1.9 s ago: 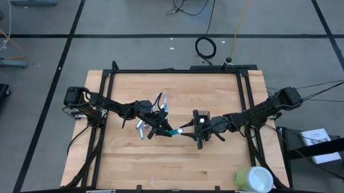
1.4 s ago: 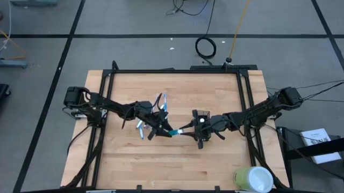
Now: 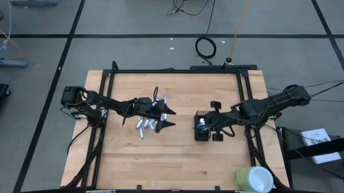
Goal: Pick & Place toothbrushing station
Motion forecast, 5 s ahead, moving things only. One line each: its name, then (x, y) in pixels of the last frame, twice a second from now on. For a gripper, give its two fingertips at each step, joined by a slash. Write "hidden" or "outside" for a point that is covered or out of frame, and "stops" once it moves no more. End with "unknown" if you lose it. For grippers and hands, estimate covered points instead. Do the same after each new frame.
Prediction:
robot's left gripper: (176, 114)/(175, 124) (176, 113)/(176, 123) (176, 114)/(176, 123) (176, 114)/(175, 124) (175, 114)/(175, 124) (175, 114)/(175, 124) (173, 109)/(174, 119) (143, 103)/(149, 110) (128, 109)/(138, 112) (132, 117)/(142, 119) (123, 115)/(133, 118)
robot's right gripper: (204, 124)/(204, 121) (202, 127)/(202, 124) (200, 129)/(199, 126) (198, 129)/(198, 126) (198, 130)/(198, 125) (199, 129)/(198, 123) (193, 125)/(193, 119) (192, 119)/(192, 113) (193, 121)/(192, 115) (193, 125)/(193, 118) (194, 125)/(193, 119)

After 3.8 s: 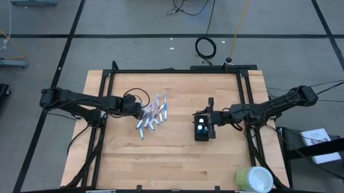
blue and white toothbrush: (141, 129) (140, 129) (139, 130) (136, 128) (136, 128) (139, 128) (141, 129) (136, 129) (140, 122) (163, 117) (174, 116)
light blue and white toothbrush: (143, 118) (143, 117) (143, 115) (142, 114) (143, 114) (143, 114) (144, 114) (146, 114) (151, 114) stops
robot's left gripper: (130, 107)/(139, 111) (129, 113)/(138, 116) (129, 120)/(139, 121) (121, 114)/(131, 116) (120, 121)/(130, 122) (126, 120)/(136, 121) (132, 123)/(139, 124) (137, 122)/(137, 122) (143, 114)/(144, 115) (170, 115)/(170, 115) (178, 115)/(178, 116)
robot's right gripper: (193, 121)/(192, 115) (193, 123)/(193, 117) (194, 125)/(193, 119) (194, 125)/(193, 119) (194, 125)/(193, 119) (194, 125)/(193, 119) (194, 125)/(193, 119) (194, 125)/(193, 119) (194, 125)/(193, 119) (188, 124)/(188, 117) (179, 119)/(180, 110)

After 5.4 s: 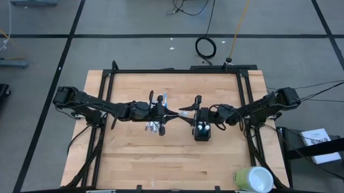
blue and white toothbrush: (176, 115) (176, 116) (190, 114) (204, 112) (208, 113) (207, 115) (207, 114) stops
robot's left gripper: (179, 114)/(179, 116) (179, 116)/(179, 120) (175, 122)/(175, 130) (175, 117)/(176, 124) (175, 117)/(176, 124) (175, 116)/(176, 124) (175, 117)/(175, 124) (174, 117)/(175, 124) (172, 115)/(172, 122) (152, 102)/(153, 109) (150, 103)/(152, 107)
robot's right gripper: (179, 115)/(179, 109) (179, 114)/(179, 113) (201, 105)/(202, 104) (209, 105)/(209, 105) (207, 110)/(207, 110) (207, 111)/(208, 110) (208, 112)/(211, 106) (210, 109)/(212, 102) (215, 107)/(217, 100) (214, 125)/(214, 116) (212, 124)/(212, 115)

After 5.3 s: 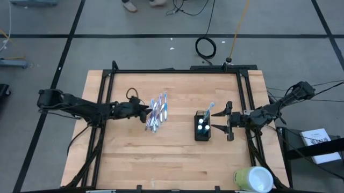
light blue and white toothbrush: (152, 114) (152, 114) (149, 114) (146, 113) (144, 113) (142, 113) (142, 112) stops
purple and white toothbrush: (150, 118) (150, 118) (147, 116) (143, 114) (141, 113) (141, 113) (141, 113) (141, 113) (141, 113) (140, 114) (139, 114)
robot's left gripper: (149, 107)/(152, 110) (147, 106)/(151, 109) (128, 102)/(134, 106) (129, 107)/(135, 110) (127, 102)/(132, 104) (136, 97)/(142, 99) (133, 103)/(139, 104) (132, 104)/(138, 106) (132, 107)/(138, 107) (132, 107)/(138, 107) (137, 106)/(139, 107)

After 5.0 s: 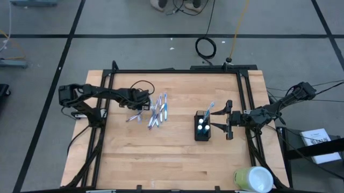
light blue and white toothbrush: (139, 112) (148, 108) (163, 100) (170, 105) (173, 113) (178, 116) (183, 116) (184, 115) (184, 115) (184, 115) (187, 115)
purple and white toothbrush: (139, 114) (140, 114) (144, 121) (145, 124) stops
robot's left gripper: (137, 106)/(139, 107) (149, 101)/(150, 101) (162, 98)/(162, 98) (169, 106)/(169, 106) (172, 114)/(172, 114) (178, 117)/(178, 117) (184, 117)/(184, 117) (183, 115)/(183, 115) (183, 115)/(183, 116) (183, 115)/(183, 117) (176, 112)/(176, 120)
robot's right gripper: (211, 123)/(211, 114) (210, 123)/(210, 114) (202, 116)/(203, 108) (190, 116)/(191, 108) (184, 117)/(185, 109) (182, 117)/(182, 109) (182, 117)/(182, 109) (182, 116)/(182, 111) (182, 115)/(182, 114) stops

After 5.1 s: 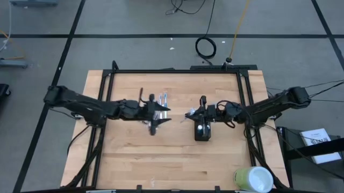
light blue and white toothbrush: (188, 115) (202, 121) (210, 121) (210, 113) (209, 112) (209, 111) (207, 113) (206, 114) stops
robot's left gripper: (171, 110)/(172, 119) (154, 107)/(155, 117) (147, 104)/(149, 113) stops
robot's right gripper: (186, 115)/(186, 115) (200, 122)/(200, 121) (208, 121)/(208, 121) (208, 112)/(208, 111) (208, 108)/(208, 108) (209, 106)/(209, 105) (207, 108)/(207, 107) (205, 109)/(205, 109) stops

